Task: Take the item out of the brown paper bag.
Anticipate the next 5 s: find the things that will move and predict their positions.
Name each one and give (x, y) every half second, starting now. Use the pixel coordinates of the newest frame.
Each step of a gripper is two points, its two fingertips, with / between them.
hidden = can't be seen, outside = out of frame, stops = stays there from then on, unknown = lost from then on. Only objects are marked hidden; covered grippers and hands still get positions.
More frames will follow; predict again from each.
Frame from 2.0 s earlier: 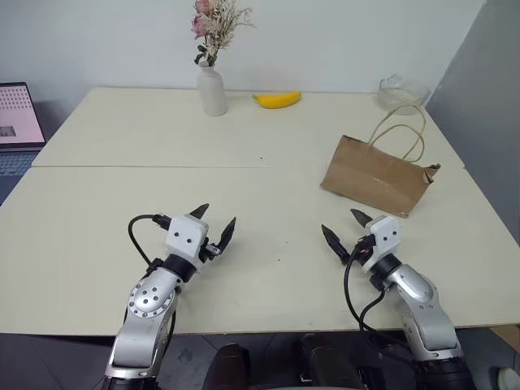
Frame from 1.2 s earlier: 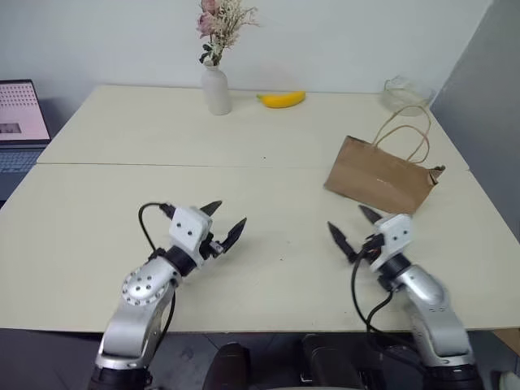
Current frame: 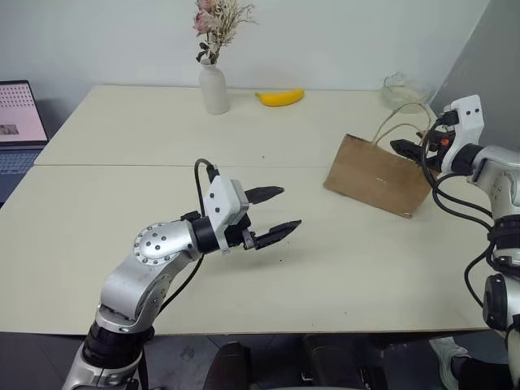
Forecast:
brown paper bag: (379, 171) (379, 169) (335, 158) (284, 149) (261, 147) (272, 153) (271, 154) (271, 161) (273, 178) (274, 191) (272, 190)
left gripper: (284, 189)/(301, 220) (284, 179)/(303, 211) (256, 175)/(281, 203) (224, 172)/(255, 193) (204, 169)/(238, 186) (205, 167)/(239, 185) (210, 167)/(243, 186) (213, 169)/(246, 189) (215, 174)/(246, 195) (216, 180)/(245, 202) (215, 182)/(244, 203)
right gripper: (416, 133)/(390, 143) (405, 119)/(403, 122) (357, 104)/(355, 107) (302, 92)/(299, 95) (269, 88)/(266, 91) (273, 99)/(270, 103) (283, 98)/(272, 109) (293, 100)/(275, 119) (301, 112)/(284, 134) (304, 124)/(288, 147) (286, 122)/(275, 147)

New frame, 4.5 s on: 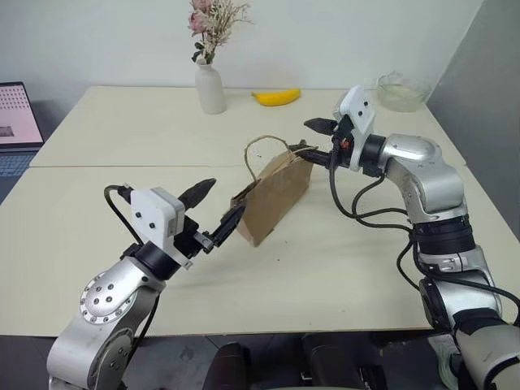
brown paper bag: (274, 191) (272, 190) (270, 189) (270, 189) (270, 189) (270, 189) (270, 189) (270, 189) (271, 188) (277, 183) (283, 178)
left gripper: (216, 180)/(245, 202) (215, 182)/(244, 203) (214, 184)/(245, 205) (214, 182)/(244, 204) (210, 180)/(240, 201) (210, 181)/(239, 203) (228, 171)/(256, 193) (232, 175)/(255, 195) (240, 182)/(252, 195) (244, 171)/(254, 185) (248, 161)/(255, 175)
right gripper: (304, 124)/(288, 147) (286, 122)/(275, 147) (277, 122)/(270, 149) (285, 129)/(282, 158) (289, 128)/(284, 154) (289, 131)/(284, 156) (308, 171)/(308, 204) (306, 168)/(305, 203) (308, 169)/(304, 206) (314, 176)/(306, 210) (319, 182)/(308, 214)

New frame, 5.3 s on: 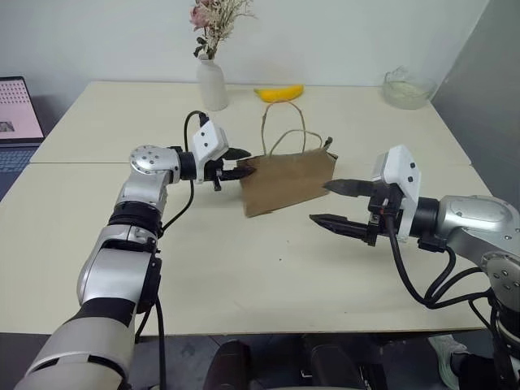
brown paper bag: (287, 175) (288, 175) (286, 174) (285, 170) (285, 171) (284, 173) (287, 190) (293, 214) stops
left gripper: (251, 154)/(256, 169) (251, 205)/(258, 224) (255, 204)/(263, 221) (253, 194)/(262, 208) (238, 205)/(251, 220) (219, 220)/(237, 238) (214, 229)/(233, 255) (213, 232)/(234, 272) (267, 251)/(269, 295) (301, 260)/(295, 286) (299, 251)/(297, 255)
right gripper: (323, 186)/(310, 216) (331, 180)/(317, 210) (337, 172)/(322, 201) (339, 169)/(324, 198) (326, 160)/(316, 179) (309, 149)/(307, 156) (310, 163)/(308, 173) (314, 187)/(315, 203) (336, 223)/(334, 250) (343, 251)/(339, 280) (314, 270)/(309, 300)

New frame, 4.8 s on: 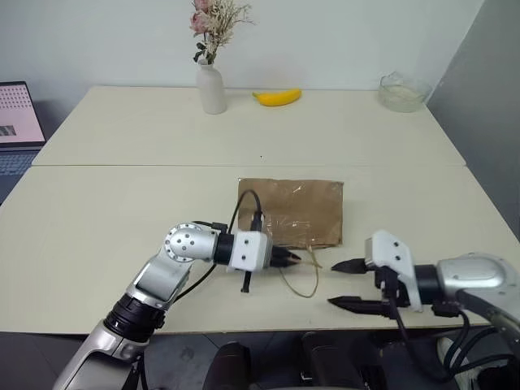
brown paper bag: (291, 219) (293, 216) (291, 205) (284, 197) (286, 206) (286, 209) (287, 208) (286, 206) (283, 199) (277, 189) (274, 186)
yellow mango: hidden hidden hidden (289, 202) (289, 205) (289, 208) (290, 210) (287, 211) (286, 207) (328, 196) (372, 196)
left gripper: (301, 258)/(299, 262) (296, 241)/(294, 245) (295, 186)/(294, 188) (285, 103)/(287, 106) (306, 151)/(307, 154) (310, 154)/(311, 158) (298, 123)/(299, 127) (295, 121)/(297, 125) (288, 129)/(290, 132) (281, 134)/(283, 138) (275, 142)/(276, 146)
right gripper: (331, 268)/(327, 300) (289, 274)/(282, 299) (288, 282)/(286, 286) (293, 279)/(290, 287) (306, 251)/(298, 276) (296, 212)/(283, 235) (291, 202)/(278, 235) (284, 199)/(281, 225) (288, 193)/(285, 223) (332, 182)/(327, 214) (384, 186)/(372, 212)

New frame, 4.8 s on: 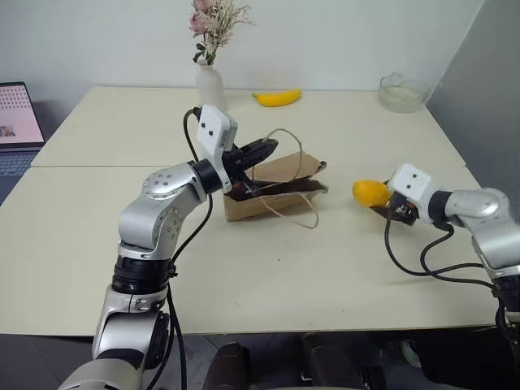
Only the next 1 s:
yellow mango: (375, 194) (368, 198) (371, 207)
left gripper: (276, 141)/(278, 144) (273, 145)/(274, 149) (240, 128)/(262, 154)
right gripper: (379, 185)/(370, 206) (391, 187)/(376, 219) (340, 181)/(324, 215)

